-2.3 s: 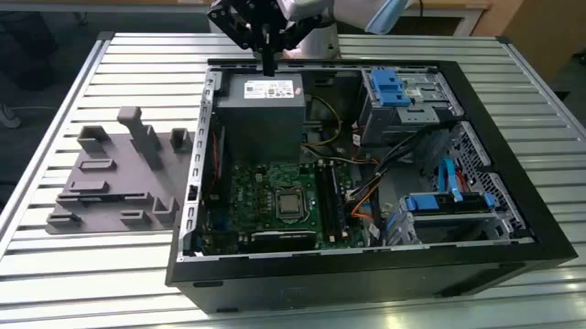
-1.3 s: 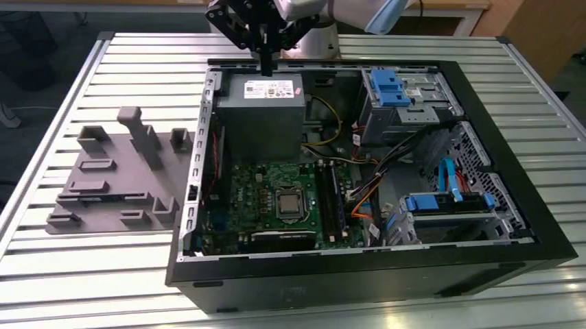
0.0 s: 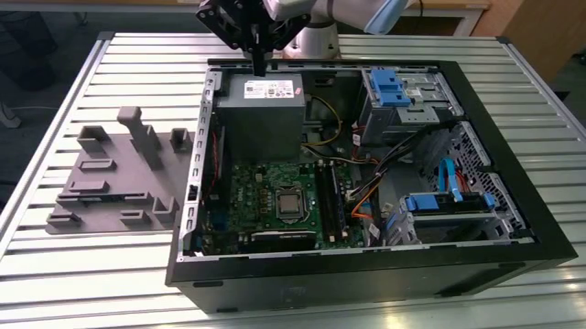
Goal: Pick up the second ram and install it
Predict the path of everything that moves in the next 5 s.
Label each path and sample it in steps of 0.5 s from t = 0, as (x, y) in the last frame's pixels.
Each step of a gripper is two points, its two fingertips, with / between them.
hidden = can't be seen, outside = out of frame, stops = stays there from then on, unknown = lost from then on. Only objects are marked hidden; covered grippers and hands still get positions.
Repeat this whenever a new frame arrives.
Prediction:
gripper: (259, 74)/(259, 74) (257, 74)/(257, 74) (255, 74)/(254, 74) (253, 74)/(253, 74) (251, 74)/(251, 74) (249, 74)/(249, 74) (248, 74)/(247, 74) (246, 74)/(245, 74) (244, 74)/(244, 74) stops

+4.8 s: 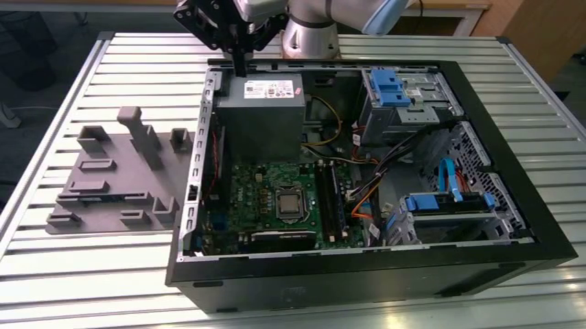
gripper: (241, 74)/(241, 74) (239, 75)/(239, 75) (238, 75)/(237, 75) (236, 75)/(235, 75) (234, 75)/(233, 75) (232, 75)/(231, 75) (230, 75)/(230, 75) (228, 75)/(228, 75) (224, 75)/(224, 75) (220, 75)/(220, 75) (217, 76)/(217, 76)

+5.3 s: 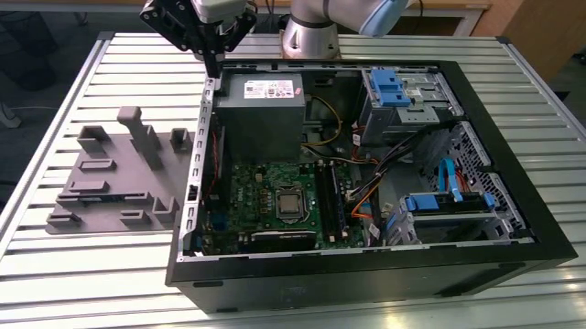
gripper: (215, 76)/(215, 76) (212, 76)/(211, 76) (208, 76)/(208, 76) (205, 76)/(205, 76) (202, 76)/(202, 76) (199, 76)/(199, 76) (196, 77)/(195, 77) (193, 77)/(192, 77) (189, 77)/(188, 77) (185, 77)/(185, 77) (181, 77)/(181, 77)

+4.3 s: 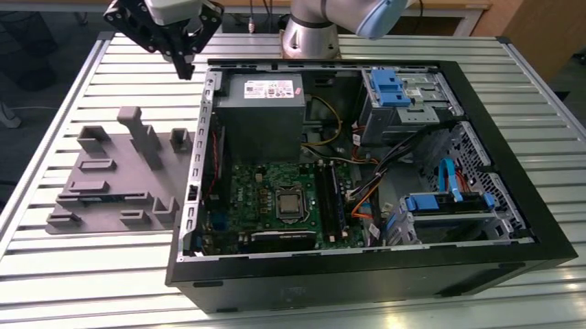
gripper: (186, 77)/(186, 77) (183, 77)/(182, 77) (179, 77)/(178, 77) (175, 77)/(174, 77) (171, 78)/(171, 78) (168, 82)/(167, 82) (161, 84)/(161, 84) (153, 85)/(152, 85) (148, 85)/(148, 85) (142, 86)/(141, 86) (136, 86)/(136, 86)

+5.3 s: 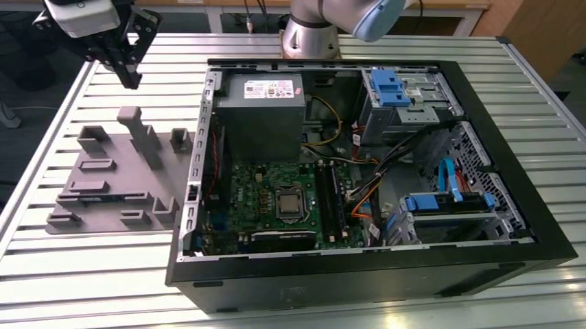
gripper: (133, 86)/(133, 86) (129, 86)/(128, 86) (124, 87)/(124, 87) (120, 87)/(120, 87) (116, 87)/(115, 87) (111, 88)/(111, 88) (106, 88)/(106, 88) (100, 89)/(99, 89) (93, 91)/(93, 91) (83, 94)/(83, 94) (71, 98)/(71, 98)

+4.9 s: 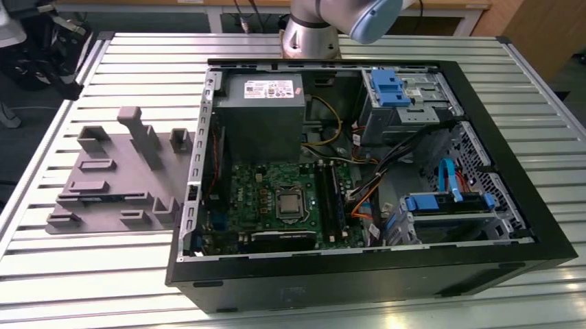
gripper: (74, 97)/(73, 97) (63, 102)/(62, 102) (51, 105)/(51, 105) (41, 107)/(41, 107) (37, 107)/(37, 107) stops

